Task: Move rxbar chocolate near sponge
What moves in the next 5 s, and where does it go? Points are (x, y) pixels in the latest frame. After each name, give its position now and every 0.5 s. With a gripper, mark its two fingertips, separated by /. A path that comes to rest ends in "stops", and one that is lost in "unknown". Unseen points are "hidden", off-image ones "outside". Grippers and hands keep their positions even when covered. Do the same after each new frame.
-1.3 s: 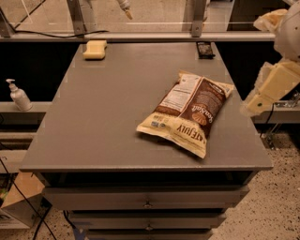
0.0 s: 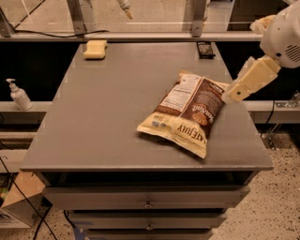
robot gripper: (225, 99)/(252, 27) (207, 89)/(238, 32) (196, 79)/(230, 35) (197, 82)/(230, 38) (193, 78)/(227, 38) (188, 71)/(224, 37) (186, 65)/(223, 38) (183, 59)/(221, 41) (180, 58)/(219, 43) (182, 58)/(217, 45) (187, 56)/(213, 47)

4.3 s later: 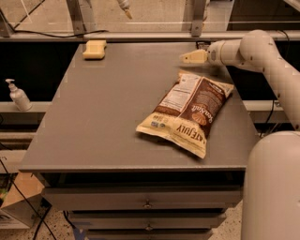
black rxbar chocolate bar: (205, 50) (205, 50) (203, 50) (202, 50) (200, 50) (200, 50) (199, 50) (199, 50) (199, 50) (198, 50) (196, 50)
robot gripper: (180, 58)/(218, 45) (186, 57)/(214, 47) (191, 55)/(209, 49) (196, 54)/(205, 50) (196, 54)/(203, 51) (195, 54)/(203, 51) (195, 54)/(202, 51) (195, 54)/(202, 51) (195, 54)/(202, 51) (192, 55)/(204, 50) (183, 56)/(210, 47)

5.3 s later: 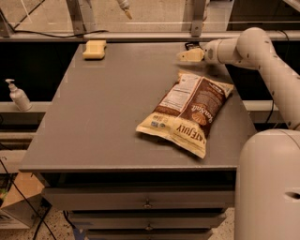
robot gripper: (178, 57)/(213, 45) (173, 58)/(211, 45) (176, 58)/(210, 46) (183, 56)/(202, 49) (186, 55)/(198, 50) (187, 55)/(196, 50) stops

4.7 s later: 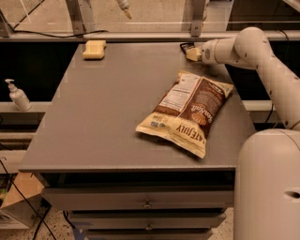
black rxbar chocolate bar: (191, 51) (191, 51) (189, 52) (189, 52) (189, 52) (189, 52) (187, 52) (182, 53) (177, 53) (166, 57) (162, 58)
robot gripper: (187, 55)/(195, 51) (186, 55)/(196, 50) (180, 56)/(203, 48) (172, 57)/(210, 44) (172, 56)/(211, 44) (174, 55)/(208, 44) (178, 55)/(200, 48) (181, 54)/(188, 50) (179, 54)/(185, 51) (170, 56)/(176, 52) (167, 57)/(172, 53)

